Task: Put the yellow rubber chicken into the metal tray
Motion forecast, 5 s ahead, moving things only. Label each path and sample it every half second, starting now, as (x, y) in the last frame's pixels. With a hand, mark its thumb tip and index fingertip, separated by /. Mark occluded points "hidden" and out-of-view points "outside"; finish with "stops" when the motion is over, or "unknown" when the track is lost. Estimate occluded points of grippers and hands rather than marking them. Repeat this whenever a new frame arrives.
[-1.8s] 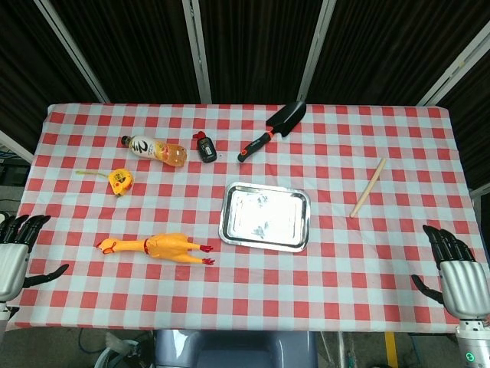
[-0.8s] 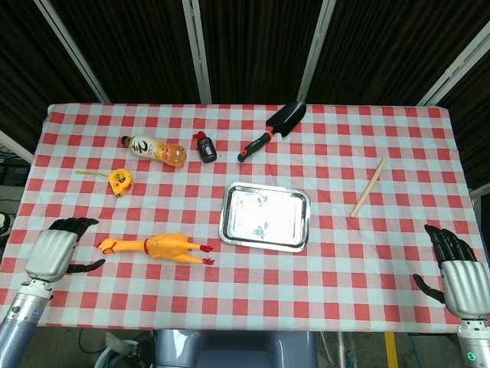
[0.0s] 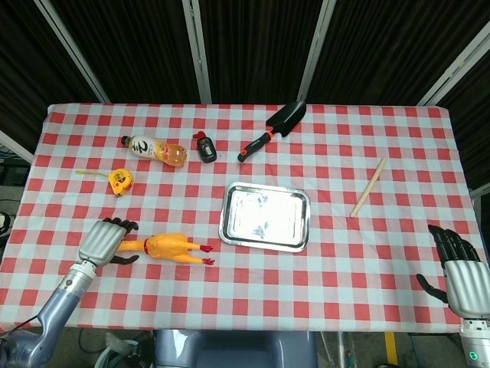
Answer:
yellow rubber chicken: (159, 248) (160, 246) (164, 245) (168, 243) (172, 238) (190, 231) (223, 232) (250, 235) (267, 237) (273, 240) (276, 240)
left robot hand: (139, 256)/(137, 228) (146, 253)/(145, 232) (152, 252)/(153, 234) (156, 252)/(156, 234) (158, 245)/(159, 227) (176, 237)/(181, 215) (210, 238)/(219, 214) (237, 241)/(248, 218) (254, 242)/(266, 220) (263, 245)/(274, 223) (267, 247)/(279, 225)
right robot hand: (417, 274)/(429, 225) (420, 275)/(432, 226) (422, 278)/(436, 229) (421, 281)/(435, 232) (410, 283)/(420, 231) (372, 284)/(371, 227) (332, 281)/(320, 226) (314, 274)/(302, 224) (303, 269)/(293, 226) (298, 266)/(289, 226) (296, 260)/(289, 226)

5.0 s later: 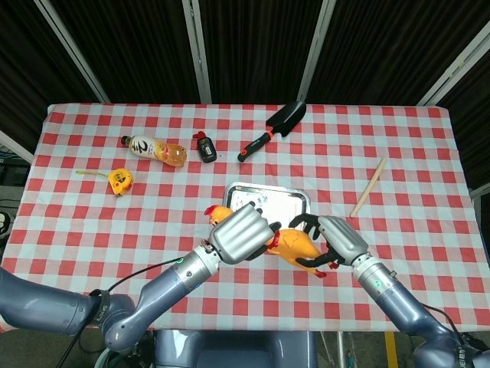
yellow rubber chicken: (276, 240) (276, 239) (280, 238) (284, 240) (286, 238) (288, 237) (288, 239) (287, 238) (285, 239) (282, 240) (275, 241)
left robot hand: (267, 247)/(279, 225) (267, 247)/(279, 225) (268, 246)/(279, 225) (268, 243)/(279, 224) (267, 242)/(278, 223) (268, 241)/(280, 223) (269, 243)/(280, 225) (268, 243)/(278, 225) (266, 243)/(275, 226) (262, 245)/(270, 226) (253, 245)/(260, 228)
right robot hand: (296, 260)/(289, 226) (296, 255)/(292, 228) (300, 251)/(298, 225) (304, 253)/(302, 224) (310, 256)/(300, 210) (311, 264)/(300, 214) (308, 259)/(300, 220) (305, 251)/(301, 224) (306, 253)/(302, 220) (317, 267)/(307, 205) (340, 266)/(332, 203)

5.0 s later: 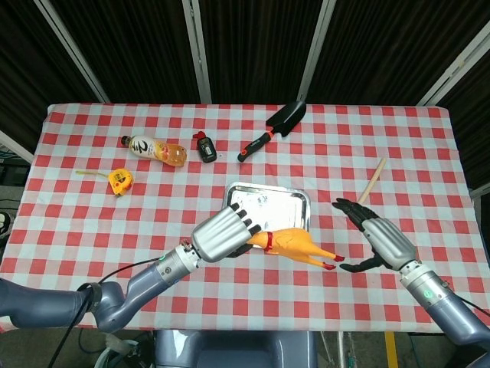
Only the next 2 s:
yellow rubber chicken: (275, 241) (267, 226) (267, 221) (267, 225) (266, 228)
left robot hand: (253, 245)/(260, 228) (246, 230)/(249, 213) (248, 228)/(249, 209) (239, 234)/(247, 197) (184, 232)/(186, 180)
right robot hand: (340, 266)/(332, 203) (358, 254)/(360, 190) (363, 250)/(369, 186) (368, 248)/(376, 184) (385, 243)/(399, 182)

